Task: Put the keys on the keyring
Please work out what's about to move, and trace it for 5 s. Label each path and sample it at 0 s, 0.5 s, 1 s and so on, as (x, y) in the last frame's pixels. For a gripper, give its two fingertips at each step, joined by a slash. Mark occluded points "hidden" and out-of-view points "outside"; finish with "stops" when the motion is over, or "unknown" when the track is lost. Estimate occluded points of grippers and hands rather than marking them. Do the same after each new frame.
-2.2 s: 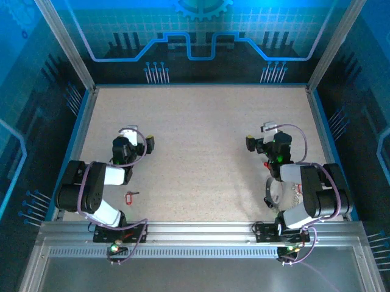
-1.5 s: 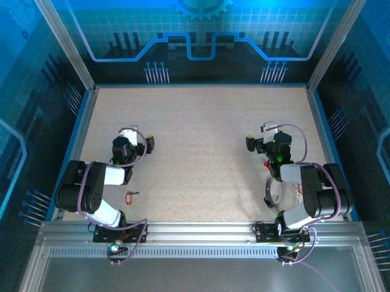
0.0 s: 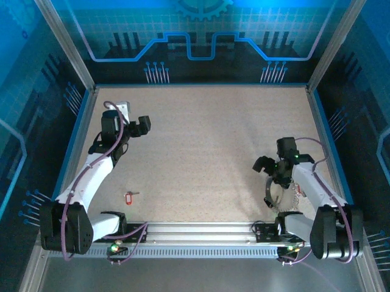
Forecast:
large metal keyring with tagged keys: (282, 192) (280, 192) (270, 188) (246, 178) (230, 170) (230, 170) (230, 170) (229, 170) (221, 164) (211, 156) (209, 154)
robot's right gripper: (257, 169)/(276, 181) (251, 175)/(269, 186) (241, 177)/(261, 183) (212, 167)/(230, 170) (182, 157)/(198, 158) (207, 156)/(227, 145) (242, 157)/(264, 159) (229, 178)/(243, 181) (219, 175)/(231, 178) (211, 167)/(223, 167) (207, 163)/(211, 162)

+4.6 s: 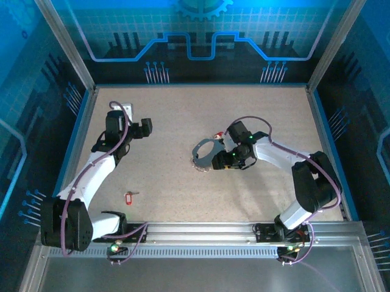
robot's right gripper: (214, 168)/(224, 167) (208, 161)/(213, 160) (214, 163)/(218, 161) (215, 160)/(218, 159) (213, 160)/(216, 159) (216, 159)/(219, 158) (219, 159)/(223, 157) (221, 157)/(226, 156) (216, 158)/(220, 157) (218, 162)/(222, 161) (218, 163)/(221, 162)

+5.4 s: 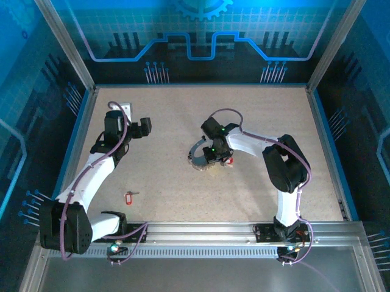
robot's left gripper: (124, 122)/(146, 120) (135, 122)/(156, 124) (139, 124)/(160, 127) (142, 125)/(163, 128) (143, 125)/(164, 128) stops
robot's right gripper: (211, 161)/(211, 161) (211, 158)/(213, 158) (213, 159)/(217, 159) (214, 157)/(217, 156) (211, 165)/(216, 163) (194, 163)/(198, 162) (211, 161)/(215, 159) (207, 162)/(213, 159) (210, 161)/(214, 158) stops

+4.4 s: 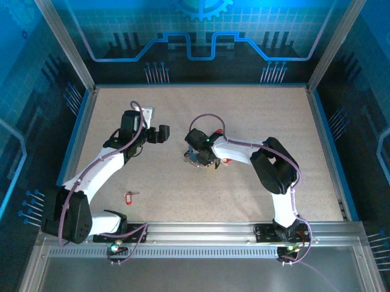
large metal keyring with tagged keys: (203, 151) (203, 151) (203, 151) (203, 150) (197, 153) (199, 163) (204, 166) (199, 166) stops
robot's left gripper: (145, 126)/(166, 128) (145, 126)/(166, 128) (145, 126)/(166, 128) (146, 126)/(166, 128) (165, 130)/(178, 143) (183, 137)/(187, 150) (195, 148)/(197, 157) (195, 148)/(197, 157) (197, 156)/(198, 161) (198, 159)/(198, 160) (199, 157)/(199, 157)
robot's right gripper: (209, 158)/(213, 155) (211, 157)/(214, 155) (212, 159)/(215, 157) (213, 157)/(213, 157) (204, 156)/(204, 156) (204, 155)/(204, 155) (205, 151)/(205, 151) (202, 154)/(202, 153) (199, 157)/(199, 157) (199, 158)/(200, 156) (203, 160)/(205, 152)

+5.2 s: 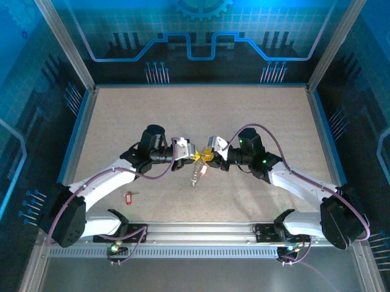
robot's left gripper: (199, 156)/(199, 156) (199, 157)/(199, 157) (199, 158)/(199, 158) (197, 152)/(198, 162) (194, 153)/(195, 161) (196, 151)/(197, 160) (190, 151)/(192, 162) (192, 155)/(193, 162) (193, 157)/(193, 162) (193, 160)/(193, 161) (191, 159)/(191, 159)
robot's right gripper: (203, 158)/(204, 154) (202, 158)/(202, 156) (200, 158)/(201, 158) (203, 159)/(203, 159) (202, 161)/(202, 161) (200, 164)/(200, 164) (201, 162)/(201, 162) (198, 159)/(198, 159) (196, 161)/(196, 161) (196, 162)/(197, 160) (196, 163)/(196, 158)

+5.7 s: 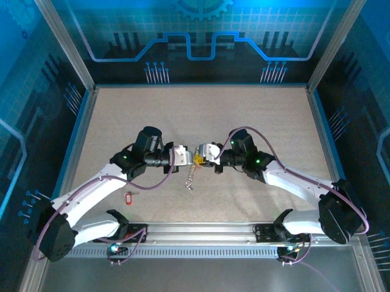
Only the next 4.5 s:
large metal keyring with tagged keys: (193, 167) (194, 168) (196, 169) (193, 171) (184, 163) (161, 150) (146, 123) (138, 125) stops
robot's left gripper: (192, 159)/(192, 159) (191, 158)/(192, 164) (194, 161)/(194, 162) (193, 162)/(193, 163) (187, 158)/(187, 159) (155, 140)/(155, 140) (138, 115)/(138, 116) (129, 116)/(129, 117) (127, 115)/(127, 116) (126, 119)/(126, 119)
robot's right gripper: (195, 159)/(195, 159) (197, 163)/(197, 163) (197, 161)/(197, 161) (198, 164)/(199, 159) (198, 168)/(199, 155) (181, 187)/(178, 173) (150, 198)/(146, 187) (132, 196)/(128, 187) (130, 203)/(127, 196) (129, 201)/(128, 199)

